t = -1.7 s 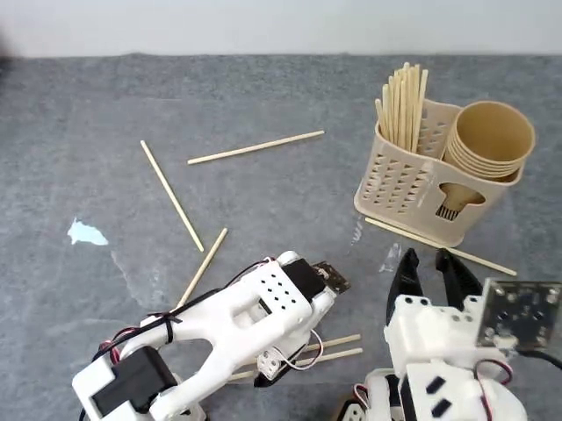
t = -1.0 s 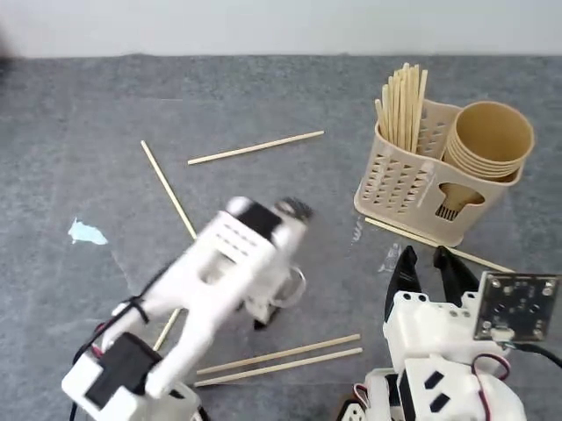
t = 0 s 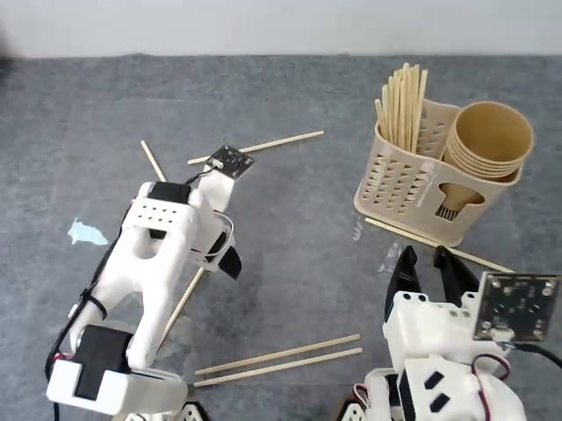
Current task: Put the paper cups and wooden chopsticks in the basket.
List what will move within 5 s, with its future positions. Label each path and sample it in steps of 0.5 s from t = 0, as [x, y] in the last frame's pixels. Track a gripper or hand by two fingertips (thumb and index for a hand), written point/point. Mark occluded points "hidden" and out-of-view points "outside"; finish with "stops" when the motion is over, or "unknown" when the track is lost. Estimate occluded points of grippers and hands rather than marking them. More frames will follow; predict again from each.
wooden chopstick: [191, 289] [193, 282] [195, 275] [198, 268] [210, 199] [287, 83] [350, 60] [385, 74] [387, 105] [389, 136] [388, 144]
left gripper: [193, 268]/[236, 279] [198, 258]/[231, 267] [204, 248]/[225, 255] [209, 239]/[220, 243] [220, 173]/[230, 177] [290, 37]/[302, 38] [344, 3]/[356, 3] [366, 16]/[384, 18] [349, 58]/[385, 61] [333, 99]/[386, 105] [280, 144]/[325, 156]

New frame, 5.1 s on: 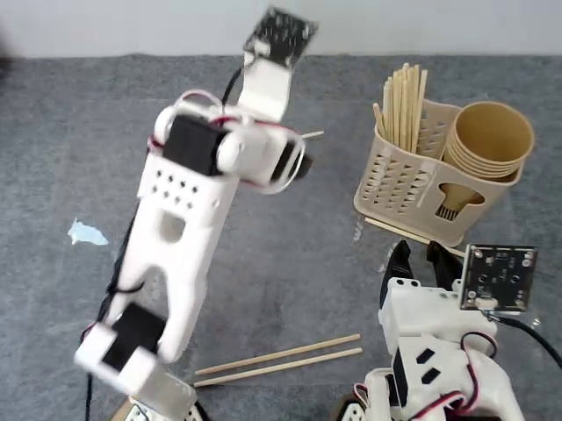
left gripper: [268, 153]/[310, 167] [233, 276]/[256, 301] [235, 353]/[243, 382] [242, 360]/[249, 391] [241, 358]/[248, 388] [236, 353]/[242, 373] [235, 354]/[241, 371] [226, 333]/[235, 350] [193, 262]/[213, 272] [161, 191]/[191, 195] [160, 186]/[182, 188]

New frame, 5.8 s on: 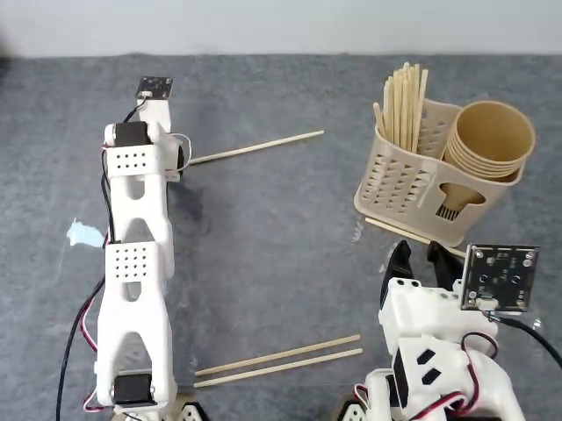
wooden chopstick: hidden hidden [253, 105] [318, 63] [351, 74] [372, 100] [394, 126] [398, 132] stops
left gripper: [159, 178]/[169, 178] [171, 124]/[181, 125] [238, 88]/[249, 91] [309, 16]/[322, 19] [308, 3]/[330, 2] [289, 6]/[322, 3] [270, 10]/[313, 4] [198, 23]/[234, 20] [108, 38]/[127, 38] [105, 105]/[119, 106] [124, 184]/[136, 186]

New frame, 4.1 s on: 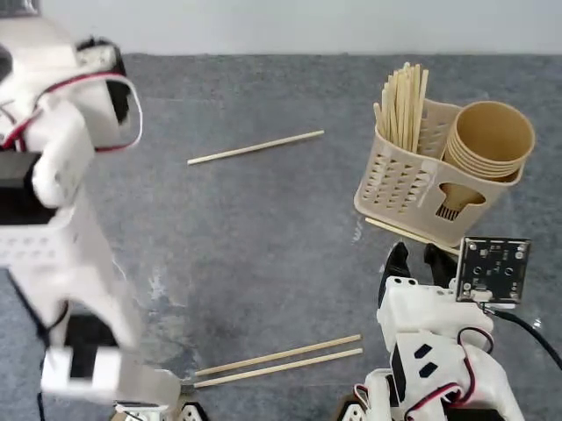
left gripper: [90, 41]/[105, 42] [109, 121]/[123, 122] [128, 200]/[140, 202] [146, 265]/[156, 267] [156, 277]/[167, 278] [161, 281]/[171, 282] stops
right gripper: [401, 243]/[429, 244] [406, 245]/[433, 246] [410, 247]/[438, 248] [426, 251]/[453, 253] [486, 261]/[510, 269] [513, 267]/[534, 282] [513, 265]/[531, 283] [508, 260]/[524, 280] [505, 260]/[521, 281] [501, 260]/[515, 281] [493, 259]/[507, 278]

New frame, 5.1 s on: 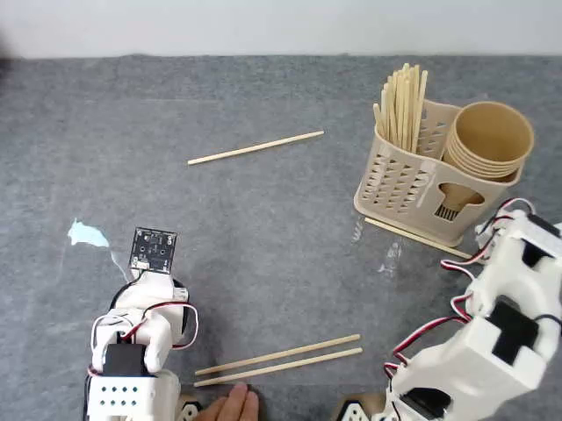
wooden chopstick: [441, 246] [441, 246] [438, 267] [438, 267] [439, 261] [450, 236] [461, 210] [478, 143] [482, 93] [460, 112] [439, 131]
wooden chopstick: [278, 355] [278, 355] [283, 382] [284, 392] [279, 393] [248, 357] [218, 321] [205, 307] stops
wooden chopstick: [278, 367] [278, 367] [283, 391] [284, 398] [281, 396] [262, 365] [242, 334] [245, 350] [257, 379] [258, 382] [260, 385]
right gripper: [492, 259]/[505, 278] [496, 262]/[501, 271] [501, 264]/[506, 272] [502, 262]/[507, 269] [505, 253]/[510, 260] [516, 217]/[522, 223] [528, 180]/[534, 185] [543, 97]/[551, 103] [531, 42]/[547, 47] [475, 73]/[511, 76] [420, 105]/[474, 105]
human hand: [197, 418]/[222, 398] [198, 403]/[213, 373] [184, 397]/[212, 384] [184, 394]/[206, 380] [186, 393]/[203, 376] [196, 399]/[211, 373] [207, 405]/[220, 370] outside outside outside outside

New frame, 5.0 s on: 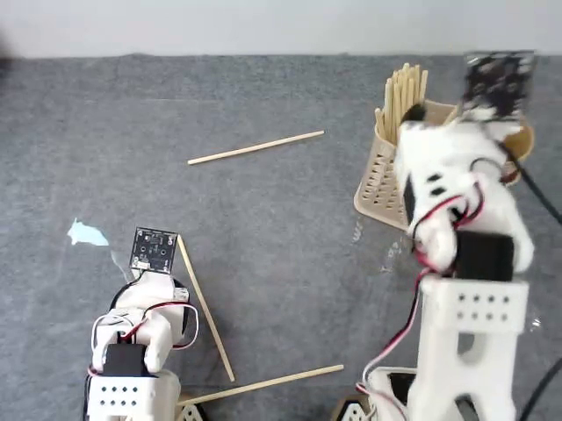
wooden chopstick: [205, 308] [205, 308] [205, 308] [205, 308] [205, 308] [205, 308] [205, 308] [205, 308] [205, 290] [205, 277] [205, 277]
wooden chopstick: [260, 385] [260, 385] [260, 385] [260, 385] [260, 385] [260, 385] [260, 385] [261, 384] [276, 354] [300, 314] [325, 243]
right gripper: [420, 105]/[474, 105] [405, 132]/[461, 132] [380, 196]/[430, 186] [332, 297]/[364, 278] [301, 373]/[316, 346] [296, 395]/[301, 365] [296, 393]/[300, 367] [297, 386]/[299, 374] [303, 358]/[306, 349] [319, 323]/[323, 315] [344, 267]/[350, 261]

